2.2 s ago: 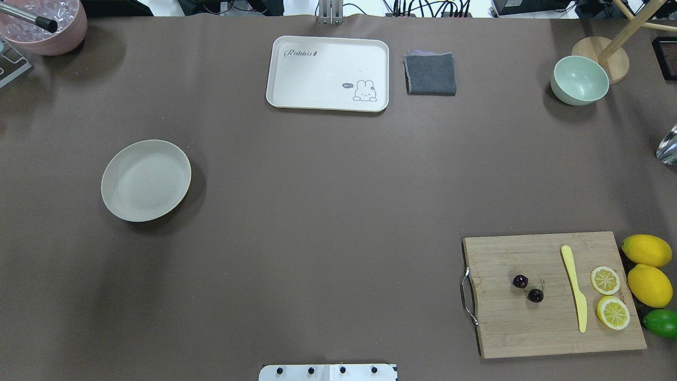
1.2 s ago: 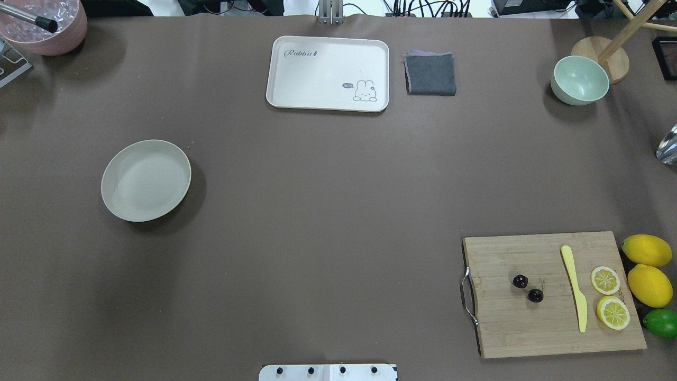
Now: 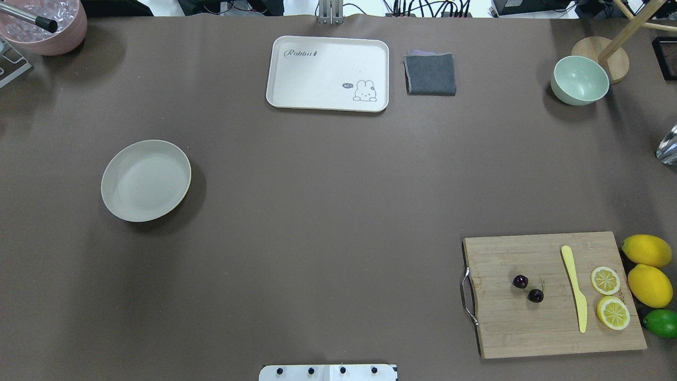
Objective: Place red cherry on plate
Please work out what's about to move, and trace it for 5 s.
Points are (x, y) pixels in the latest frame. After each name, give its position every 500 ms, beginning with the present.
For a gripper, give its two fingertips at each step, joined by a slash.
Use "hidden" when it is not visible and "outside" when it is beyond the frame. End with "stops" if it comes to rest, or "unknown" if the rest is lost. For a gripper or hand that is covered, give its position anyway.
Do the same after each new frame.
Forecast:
round cream plate: (146, 181) (146, 181) (146, 181) (146, 181) (149, 181) (181, 171) (241, 164) (297, 178) (332, 193) stops
robot's left gripper: outside outside/(31, 158) (71, 177)/(100, 177) (102, 177)/(114, 177) (111, 181)/(119, 181) (138, 170)/(139, 170) (202, 168)/(204, 167) (274, 183)/(276, 183) (288, 197)/(292, 195) (235, 178)/(264, 170) (74, 124)/(115, 122)
robot's right gripper: outside (634, 146)/(675, 144) (594, 152)/(633, 151) (592, 153)/(631, 152) (592, 153)/(631, 152) (592, 153)/(631, 152) (592, 152)/(631, 152) (592, 153)/(631, 152) (591, 152)/(630, 152) (563, 163)/(602, 166) (537, 201)/(577, 205)

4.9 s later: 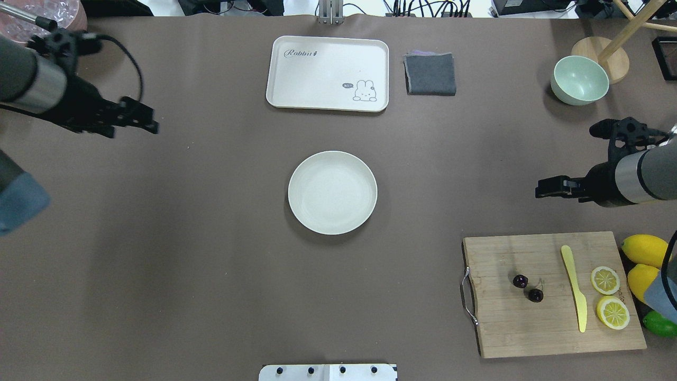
pair of dark red cherries: (529, 288) (529, 288) (529, 288) (529, 288) (529, 288) (529, 288) (529, 288) (529, 288) (526, 285) (514, 273) (467, 255)
robot's left gripper: (116, 135)/(156, 132) outside outside outside outside outside outside stops
robot's right gripper: (539, 192)/(579, 196) (532, 235)/(573, 236) (509, 273)/(547, 268) (511, 277)/(540, 259) (510, 277)/(534, 255) (505, 289)/(527, 266) (510, 287)/(529, 266) (513, 283)/(529, 266) (516, 275)/(523, 268) (508, 262)/(515, 255) (462, 241)/(470, 236)

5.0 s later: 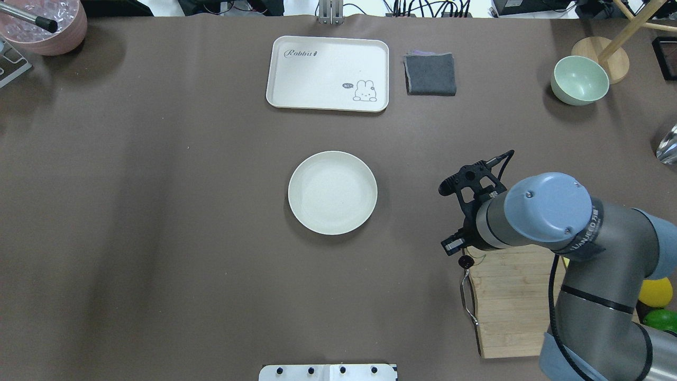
pair of dark red cherries: (463, 254) (391, 230) (333, 208) stops
robot's right gripper: (458, 240)/(467, 235) (395, 217)/(405, 216) (340, 193)/(349, 195) (330, 176)/(352, 180) (345, 160)/(387, 164) (453, 140)/(499, 137) (623, 139)/(668, 123) outside outside outside outside

